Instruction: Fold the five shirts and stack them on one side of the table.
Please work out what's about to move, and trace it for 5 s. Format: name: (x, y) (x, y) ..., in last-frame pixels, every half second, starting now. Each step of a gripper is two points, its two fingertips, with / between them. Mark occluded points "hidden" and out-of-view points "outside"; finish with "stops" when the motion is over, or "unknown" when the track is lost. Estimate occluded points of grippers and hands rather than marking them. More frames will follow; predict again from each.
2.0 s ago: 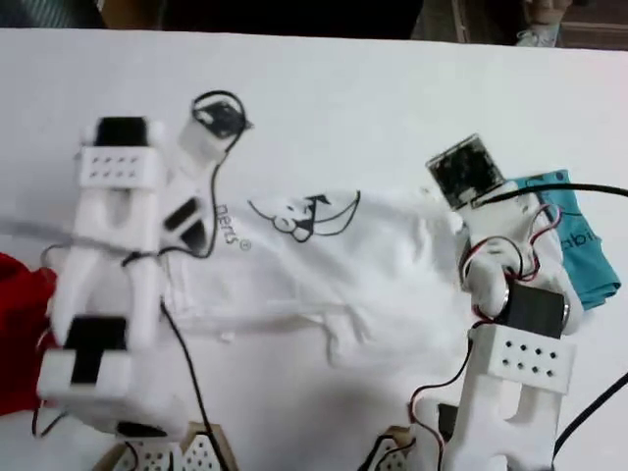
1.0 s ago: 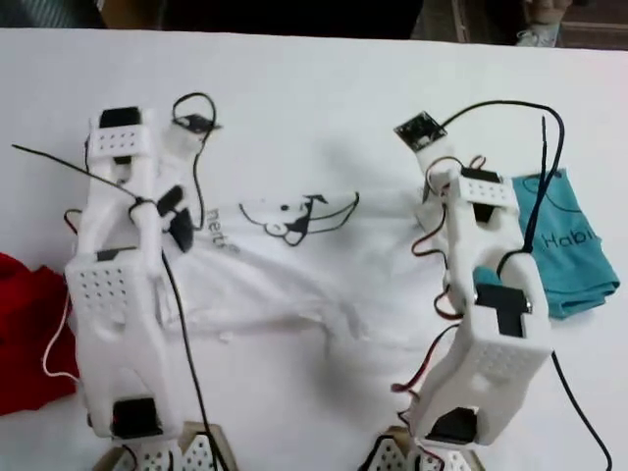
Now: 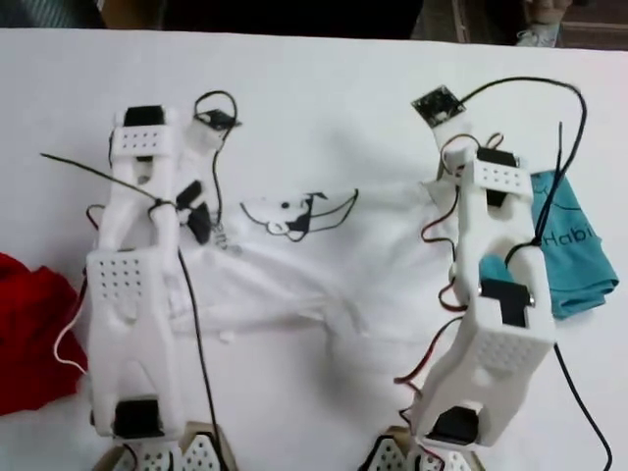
teal folded shirt: (534, 247) (534, 247) (534, 247) (535, 246) (546, 246) (560, 248) stops
left gripper: (172, 235)/(204, 244) (163, 234)/(195, 241) (163, 234)/(195, 241) (164, 234)/(196, 241) (164, 234)/(196, 241) (163, 230)/(195, 237) (162, 217)/(194, 224) (180, 233)/(214, 241) (176, 299)/(208, 312) (160, 308)/(190, 322) (172, 274)/(205, 286)
right gripper: (438, 188)/(446, 186) (437, 189)/(446, 187) (474, 174)/(484, 173) (499, 198)/(509, 197) (527, 209)/(536, 209) (558, 208)/(568, 209) (523, 169)/(533, 170) (471, 179)/(481, 179) (454, 241)/(464, 240) (442, 281)/(451, 280) (440, 303)/(449, 300)

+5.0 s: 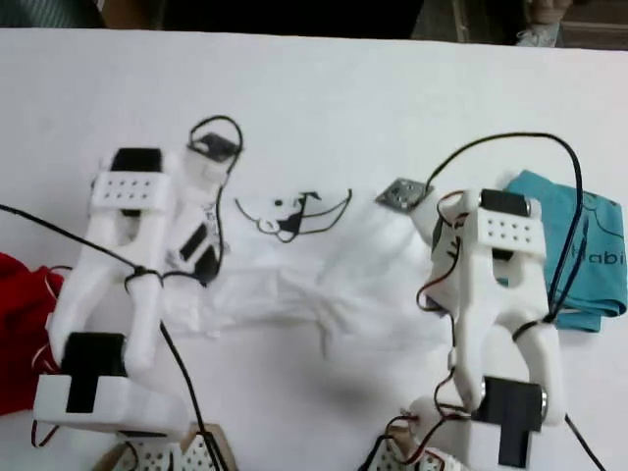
left gripper: (172, 274)/(205, 286) (177, 273)/(203, 283) (185, 274)/(208, 284) stops
right gripper: (440, 303)/(449, 300) (395, 329)/(406, 329) (370, 333)/(381, 334) (364, 329)/(375, 330) (360, 313)/(372, 314) (362, 330)/(374, 331) (360, 328)/(372, 329) (360, 325)/(372, 326) (359, 321)/(371, 322) (354, 338)/(366, 339) (358, 329)/(370, 330)

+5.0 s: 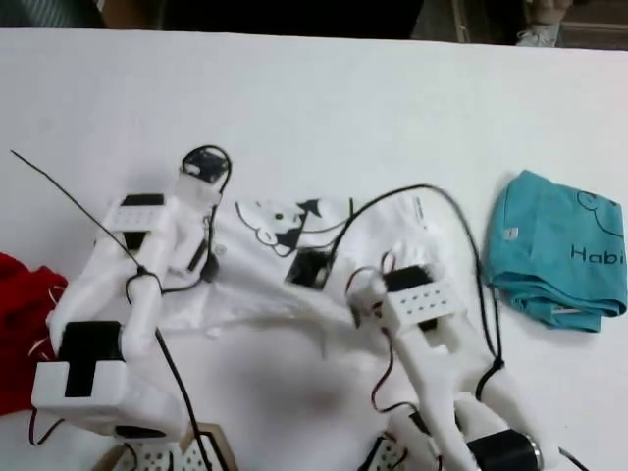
white printed shirt: (298, 272) (298, 272) (298, 272) (298, 272) (298, 272) (298, 273) (298, 275) (298, 275) (298, 273) (293, 267) (289, 261)
right gripper: (358, 329)/(370, 330) (351, 323)/(363, 324) (344, 354)/(356, 354) (359, 346)/(371, 346) (360, 339)/(372, 340) (350, 353)/(362, 353) (337, 373)/(349, 372) (342, 375)/(352, 373) (340, 356)/(349, 355) (334, 311)/(343, 310) (333, 277)/(342, 276)

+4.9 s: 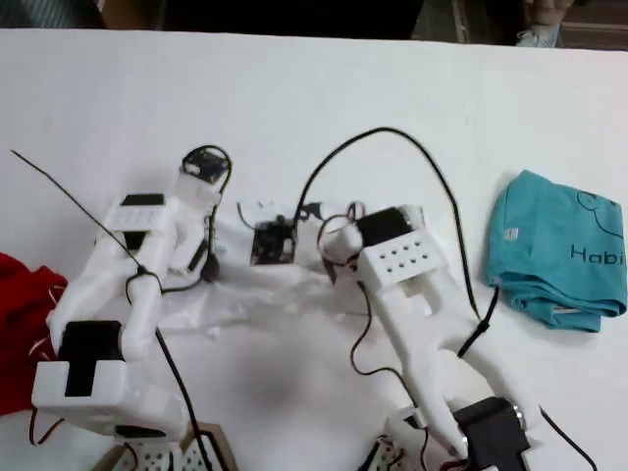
left gripper: (186, 274)/(209, 283) (186, 274)/(209, 283) (186, 274)/(209, 283) (186, 274)/(209, 283) (186, 274)/(209, 283) (186, 274)/(209, 283) (186, 274)/(209, 283) (180, 273)/(206, 281) (150, 268)/(194, 271) (131, 268)/(186, 267) (129, 275)/(183, 272)
right gripper: (334, 284)/(342, 283) (332, 250)/(341, 250) (330, 217)/(339, 217) (346, 213)/(358, 215) (333, 242)/(343, 243) (326, 234)/(337, 235) (320, 231)/(330, 231) (331, 214)/(342, 214) (373, 231)/(384, 229) (398, 241)/(408, 238) (396, 242)/(407, 239)

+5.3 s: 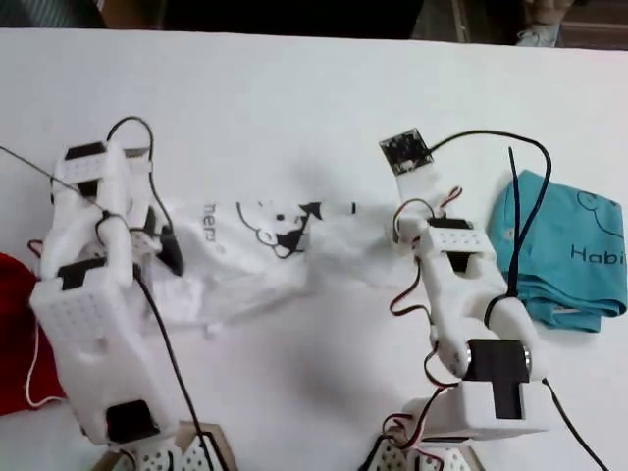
white printed shirt: (283, 254) (276, 253) (275, 240) (306, 241) (292, 243) (320, 240) (356, 243) (361, 246) (366, 248) stops
left gripper: (130, 279)/(181, 276) (143, 271)/(157, 271) (132, 218)/(140, 218) (191, 212)/(200, 213) (168, 225)/(177, 226) (232, 186)/(240, 189) (347, 226)/(354, 232) (377, 238)/(384, 245) (398, 247)/(417, 264) (367, 226)/(397, 249) (294, 203)/(322, 218)
right gripper: (396, 242)/(407, 239) (396, 242)/(407, 239) (420, 238)/(430, 238) (425, 238)/(435, 238) (406, 235)/(417, 233) (531, 310)/(541, 310) (581, 353)/(590, 357) (576, 357)/(585, 361) (575, 358)/(584, 362) (559, 348)/(569, 351) (520, 317)/(530, 318)

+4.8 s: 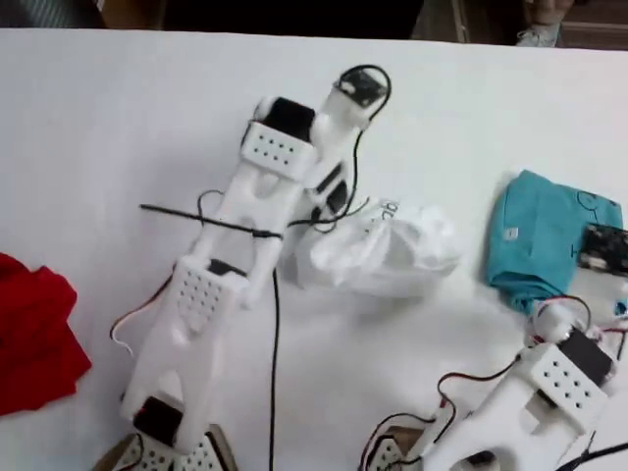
white printed shirt: (371, 249) (362, 247) (362, 247) (361, 247) (359, 249) (358, 255) stops
left gripper: (305, 198)/(336, 214) (278, 211)/(301, 225) (243, 176)/(270, 182) (204, 147)/(233, 147) (151, 146)/(183, 141) (139, 149)/(168, 143) (143, 156)/(171, 151) stops
right gripper: (536, 333)/(546, 336) (496, 294)/(505, 292) (440, 231)/(451, 229) (388, 187)/(399, 184) (361, 221)/(372, 218) (374, 255)/(385, 251) (368, 223)/(380, 220) (400, 203)/(411, 200) (390, 211)/(402, 208) (408, 210)/(420, 207) (409, 190)/(421, 187)

